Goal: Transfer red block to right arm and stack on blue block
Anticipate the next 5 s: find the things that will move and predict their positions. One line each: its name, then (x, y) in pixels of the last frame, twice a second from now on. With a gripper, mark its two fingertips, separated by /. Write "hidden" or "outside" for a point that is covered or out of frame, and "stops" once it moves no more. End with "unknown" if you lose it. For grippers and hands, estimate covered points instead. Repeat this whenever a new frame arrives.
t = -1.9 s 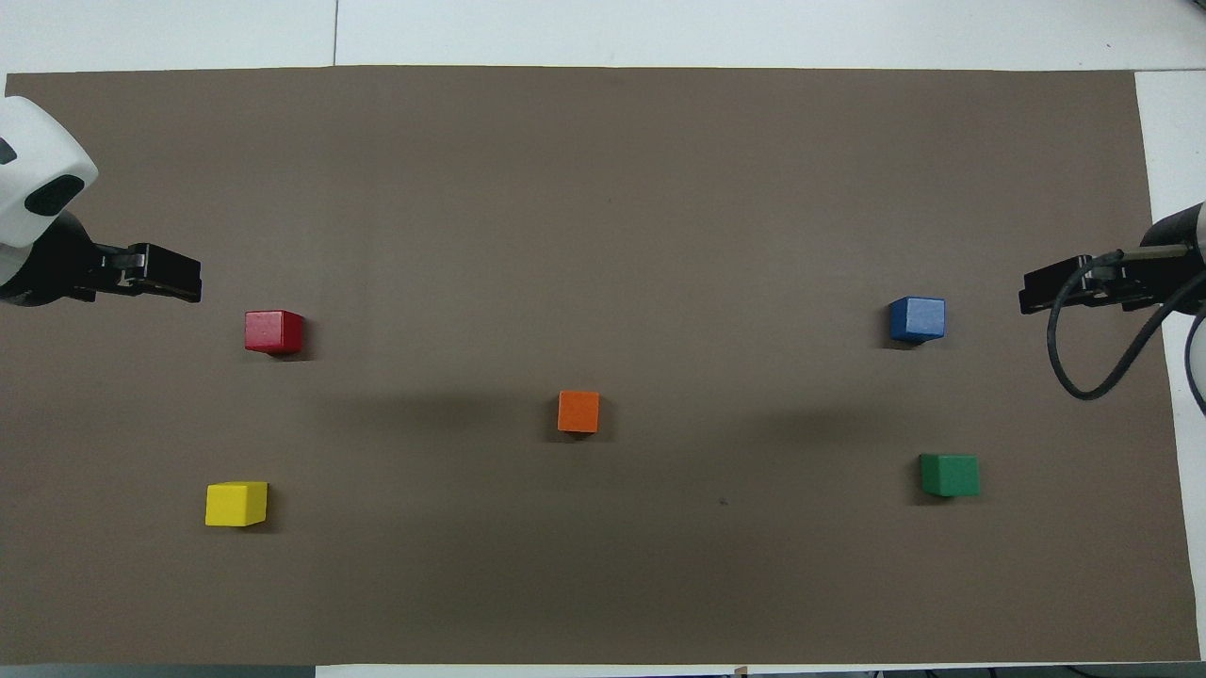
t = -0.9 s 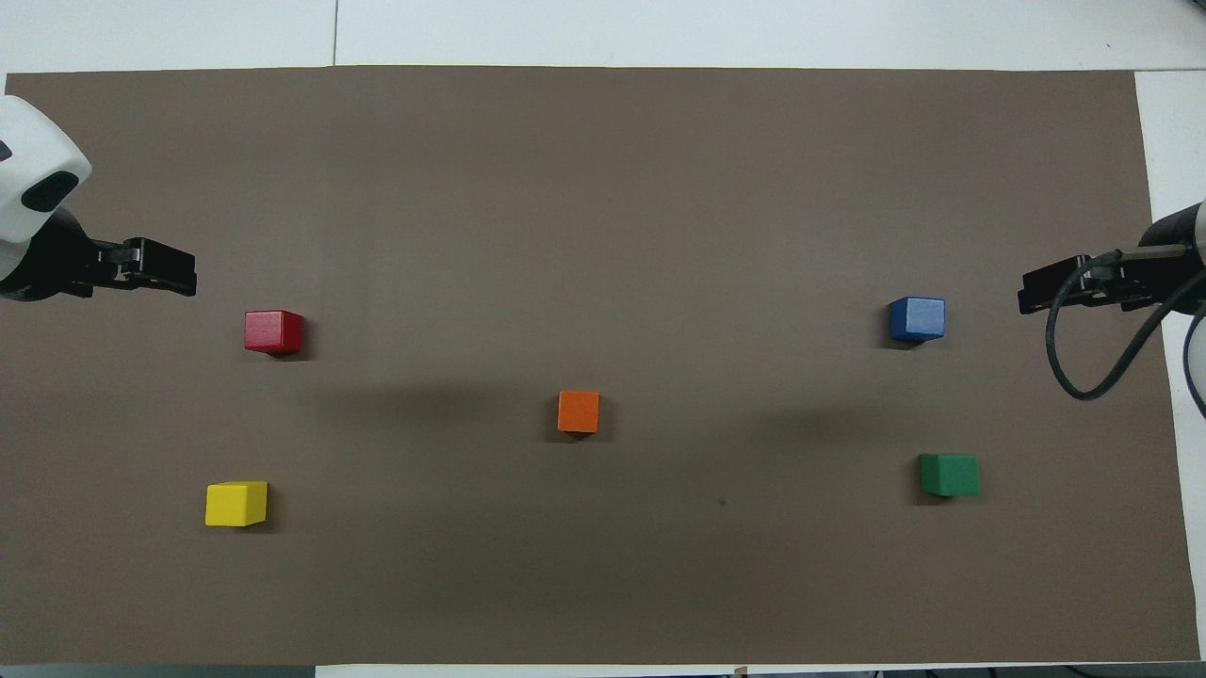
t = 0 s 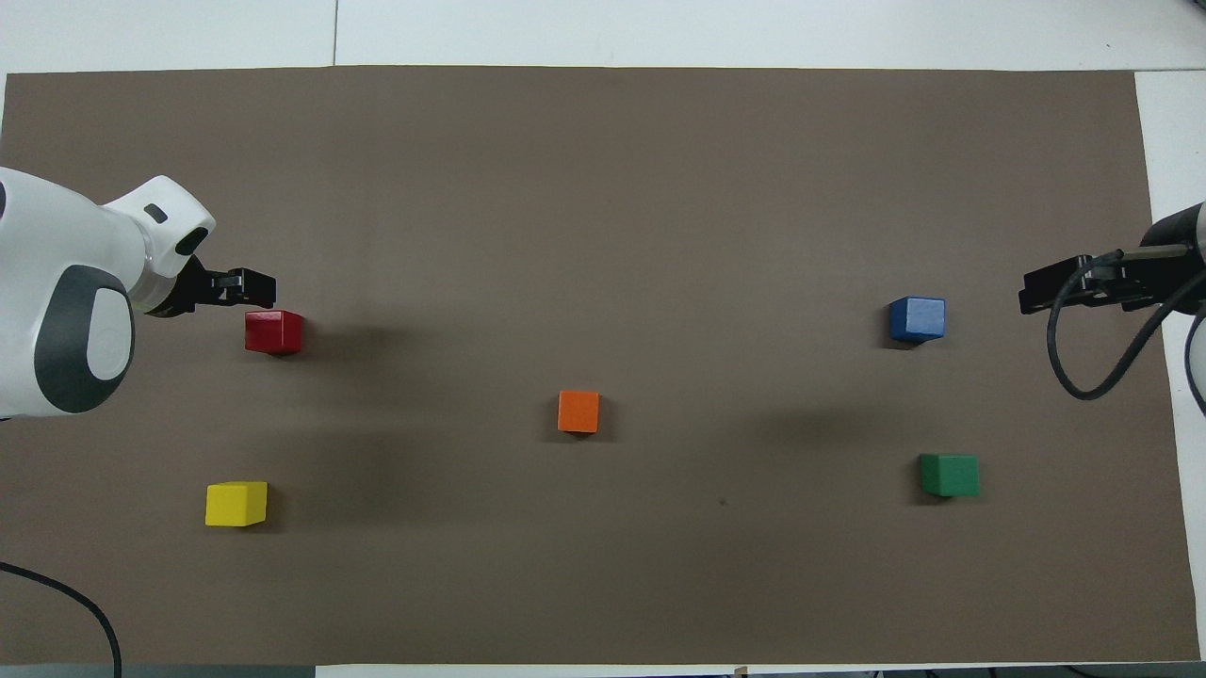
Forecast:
red block: (273, 331) (273, 331) (273, 331) (273, 332) (273, 333) (268, 329) (275, 318) (367, 313) (481, 306) (646, 312) (704, 299)
robot's left gripper: (264, 295)/(190, 300) (283, 316)/(213, 320) (298, 318)/(230, 321) (300, 321)/(233, 324) (300, 325)/(242, 328) (293, 327)/(254, 336) (298, 295)/(262, 327) (395, 286)/(373, 341) (503, 276)/(493, 336) (658, 280)/(661, 344) (707, 267)/(725, 329)
robot's right gripper: (1125, 300)/(1030, 302) (1126, 300)/(1030, 302) (1126, 300)/(1030, 302) (1125, 301)/(1030, 303) (1125, 301)/(1030, 303) (1125, 301)/(1030, 303) (1119, 293)/(1024, 295) (994, 282)/(943, 276) (863, 290)/(876, 265) (782, 311)/(842, 279) (728, 318)/(803, 289)

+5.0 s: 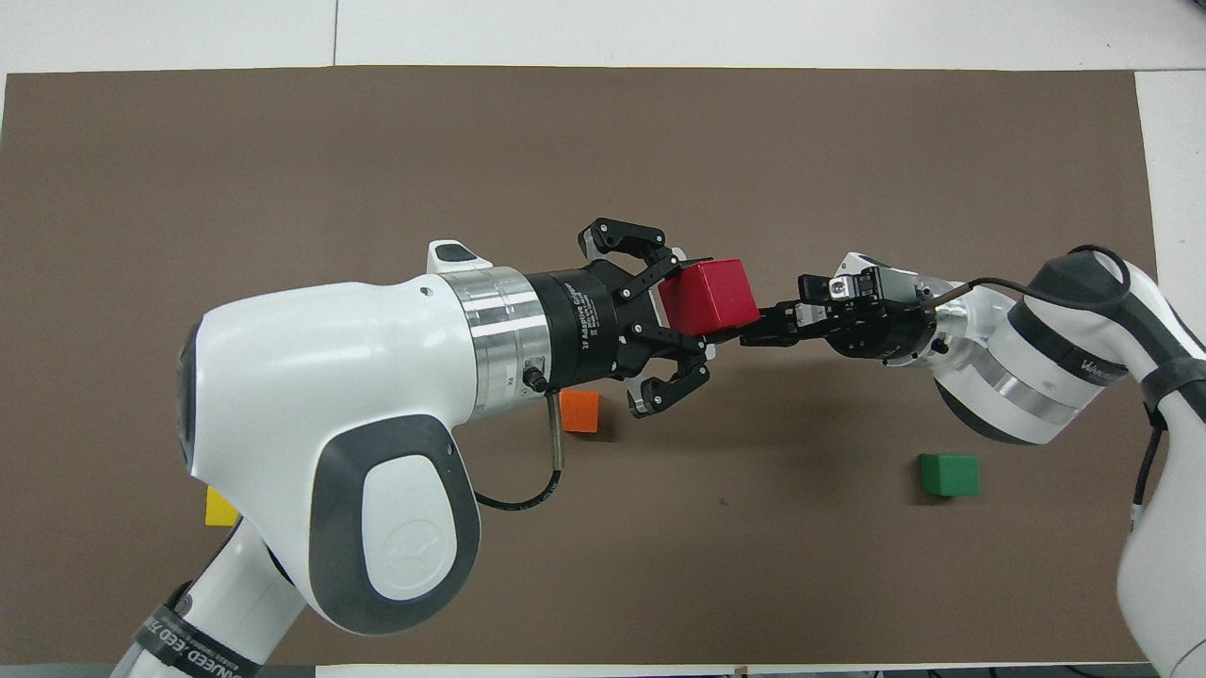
red block: (709, 298) (728, 311) (733, 330) (730, 330) (725, 327) (725, 314) (769, 288) (876, 272) (1005, 269) (1046, 246) (989, 266)
robot's left gripper: (709, 265)/(729, 326) (729, 281)/(753, 340) (733, 299)/(756, 356) (729, 297)/(752, 354) (721, 286)/(752, 362) (629, 228)/(674, 329) (455, 172)/(492, 268) (342, 205)/(322, 284) (260, 264)/(183, 307) (238, 329)/(144, 336) (246, 358)/(151, 355)
robot's right gripper: (722, 319)/(798, 289) (700, 321)/(775, 292) (672, 316)/(732, 292) (678, 306)/(719, 290) (675, 303)/(714, 286) (673, 288)/(708, 272) (725, 262)/(741, 244) (827, 251)/(828, 233) (976, 246)/(954, 239) (1044, 221)/(997, 224) (989, 242)/(943, 247)

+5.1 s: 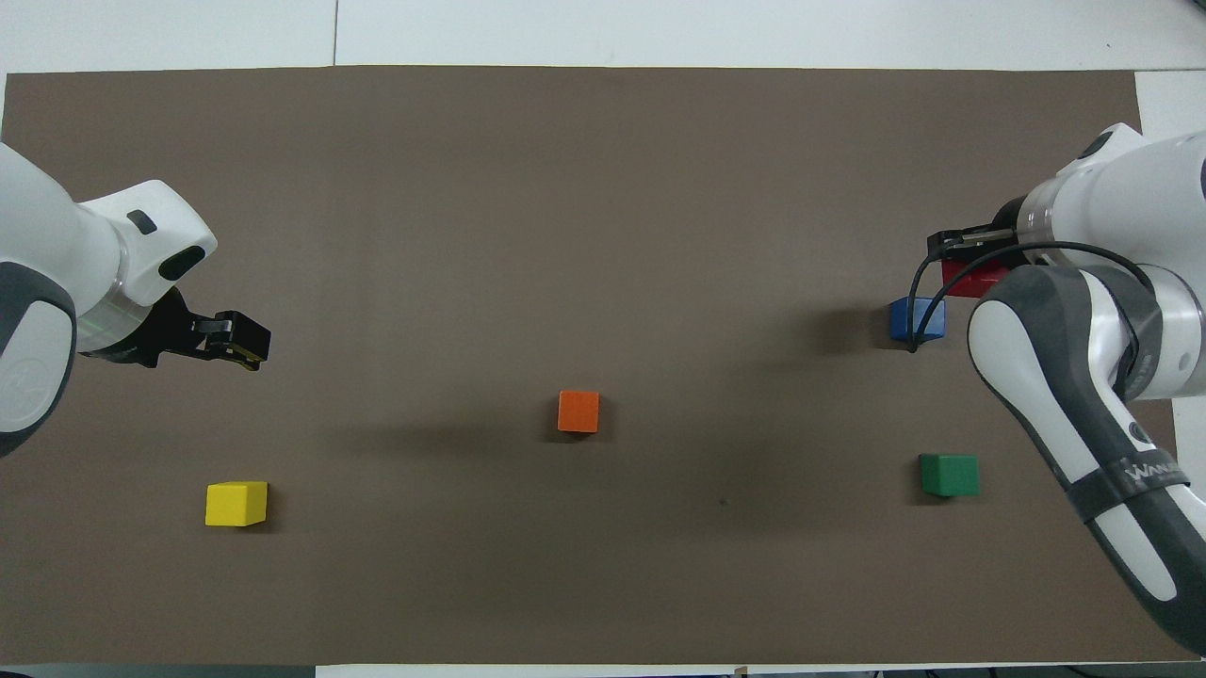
red block: (976, 271) (956, 298) (950, 308) (944, 311) (938, 310) stops
robot's left gripper: (251, 357)/(155, 356) (239, 331)/(140, 333) (234, 308)/(133, 310) (230, 301)/(133, 309) (235, 292)/(139, 300) (240, 293)/(144, 301) (230, 292)/(134, 301) stops
robot's right gripper: (984, 249)/(939, 252) (965, 277)/(923, 276) (964, 286)/(923, 284) (955, 290)/(915, 287) (953, 288)/(913, 287) (948, 288)/(908, 287) (948, 288)/(908, 287) (960, 291)/(899, 290) (972, 286)/(901, 285) (1005, 289)/(924, 287) (1095, 322)/(996, 320)

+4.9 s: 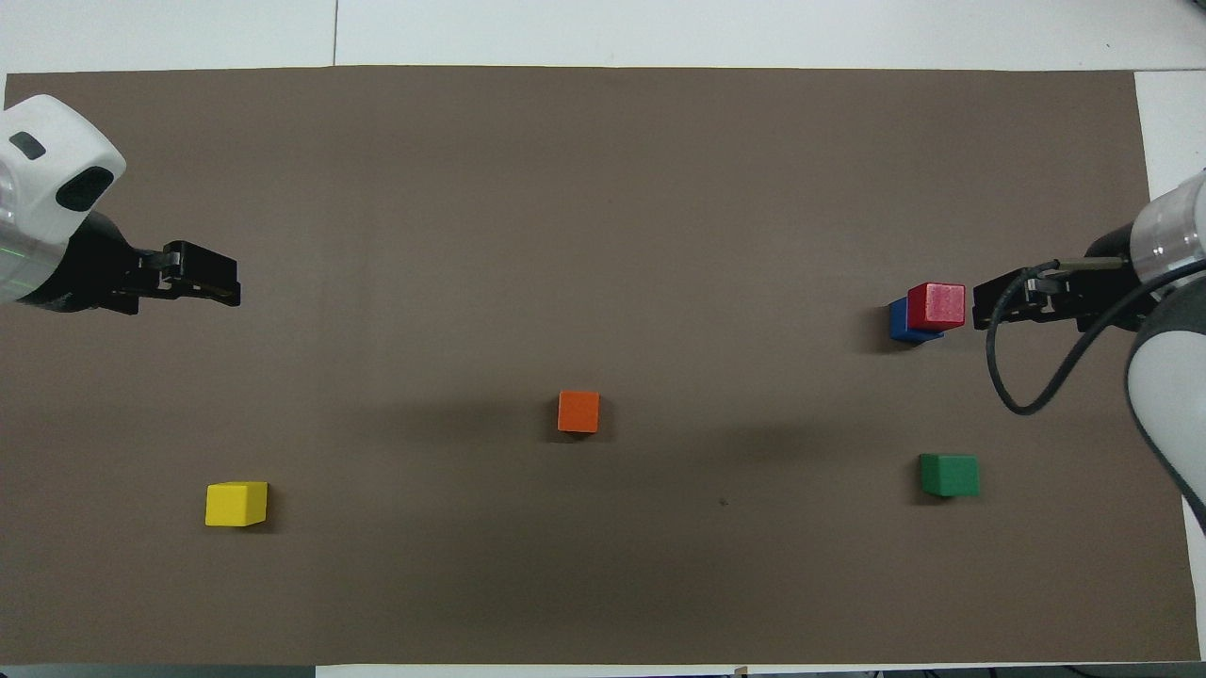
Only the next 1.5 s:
robot's right gripper: (1081, 320)/(984, 318) (1118, 315)/(1019, 316) stops

